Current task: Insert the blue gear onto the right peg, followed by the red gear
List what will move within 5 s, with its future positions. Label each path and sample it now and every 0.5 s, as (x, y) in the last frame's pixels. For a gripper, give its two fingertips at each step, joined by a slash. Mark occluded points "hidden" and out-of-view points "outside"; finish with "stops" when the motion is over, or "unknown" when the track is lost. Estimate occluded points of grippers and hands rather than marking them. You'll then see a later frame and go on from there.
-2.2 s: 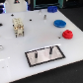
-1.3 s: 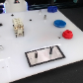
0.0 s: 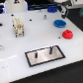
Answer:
blue gear: (60, 24) (60, 24) (60, 24) (60, 23) (62, 22) (63, 21) (64, 20) (63, 20) (61, 25) (60, 32) (57, 40)
robot gripper: (65, 18)/(81, 16) (61, 20)/(77, 18) (56, 23)/(72, 21) (53, 25)/(68, 23) (55, 24)/(69, 22) (57, 22)/(69, 21) (57, 22)/(70, 20) (56, 22)/(69, 20) (54, 27)/(69, 25) (51, 35)/(68, 33) (49, 43)/(66, 41)

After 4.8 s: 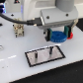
blue gear: (59, 37) (55, 45) (52, 49) (52, 50) (52, 53) stops
robot gripper: (50, 40)/(67, 37) (46, 49)/(63, 45) (44, 52)/(61, 49) (44, 53)/(61, 50) (44, 56)/(61, 53) (42, 55)/(64, 51) (42, 45)/(66, 41) (44, 37)/(66, 32) (44, 29)/(64, 25) (45, 29)/(64, 25) (47, 30)/(67, 26)

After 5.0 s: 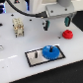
red gear: (68, 34) (68, 34) (68, 34) (68, 34) (68, 34) (68, 34) (68, 34) (69, 33) (70, 32) (70, 28) (66, 29)
robot gripper: (47, 30)/(67, 26) (52, 33)/(72, 29) (54, 32)/(73, 28) (59, 34)/(78, 30) (63, 36)/(81, 32) (60, 38)/(78, 35) (59, 38)/(76, 35) (62, 37)/(75, 34) (65, 35)/(74, 33) (65, 32)/(75, 29) (60, 32)/(72, 30)

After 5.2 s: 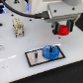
red gear: (63, 30) (59, 38) (56, 45) (54, 47) (54, 46) (55, 46) (55, 45) (54, 46) (54, 47) stops
robot gripper: (57, 34)/(69, 32) (53, 42)/(66, 39) (50, 49)/(63, 46) (48, 51)/(61, 48) (48, 50)/(61, 47) (48, 49)/(61, 47) (49, 49)/(62, 46) (48, 50)/(61, 47) (48, 51)/(61, 48) stops

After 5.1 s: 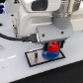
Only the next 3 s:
red gear: (53, 47) (53, 44) (53, 42) (53, 42) (53, 45) (53, 48) (52, 50)
robot gripper: (47, 51)/(60, 48) (47, 48)/(60, 46) (46, 45)/(59, 43) (46, 46)/(59, 44) (47, 49)/(60, 47) (46, 52)/(59, 49) (46, 54)/(59, 52)

